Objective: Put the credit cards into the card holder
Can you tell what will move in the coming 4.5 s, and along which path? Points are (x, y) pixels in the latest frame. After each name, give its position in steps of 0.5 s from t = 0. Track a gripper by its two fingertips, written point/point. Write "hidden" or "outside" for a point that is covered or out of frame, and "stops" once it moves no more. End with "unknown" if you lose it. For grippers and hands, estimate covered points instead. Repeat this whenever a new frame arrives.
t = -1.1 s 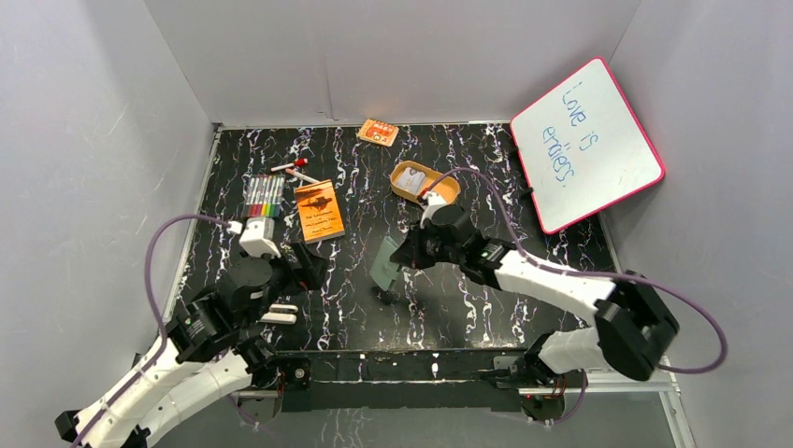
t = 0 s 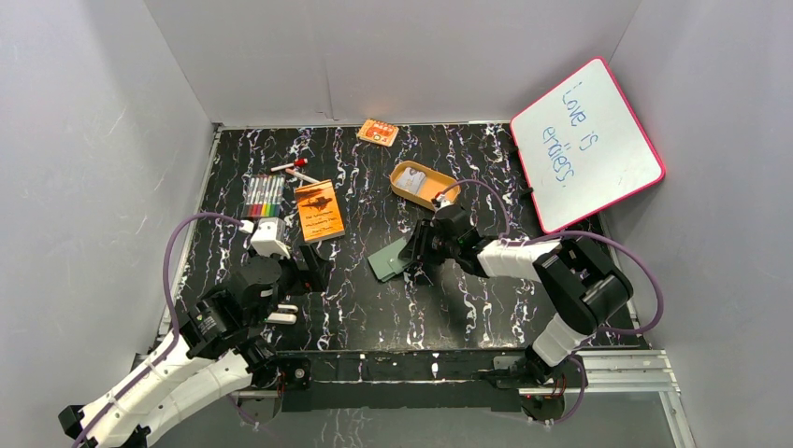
robot's left gripper: (298, 262)/(331, 261) (300, 264)/(335, 260) (308, 267)/(340, 247) (308, 239)/(348, 231) (297, 187)/(342, 188) (293, 166)/(340, 169) (269, 167)/(315, 167) (260, 137)/(309, 138) (262, 127)/(311, 130) (252, 140)/(300, 142)
robot's right gripper: (400, 254)/(412, 256) (440, 238)/(463, 241) (464, 194)/(502, 198) (492, 172)/(535, 173) (448, 137)/(495, 132) (431, 161)/(476, 146) (485, 147)/(534, 144) (502, 132)/(553, 119) (477, 133)/(529, 113) (464, 142)/(513, 123)

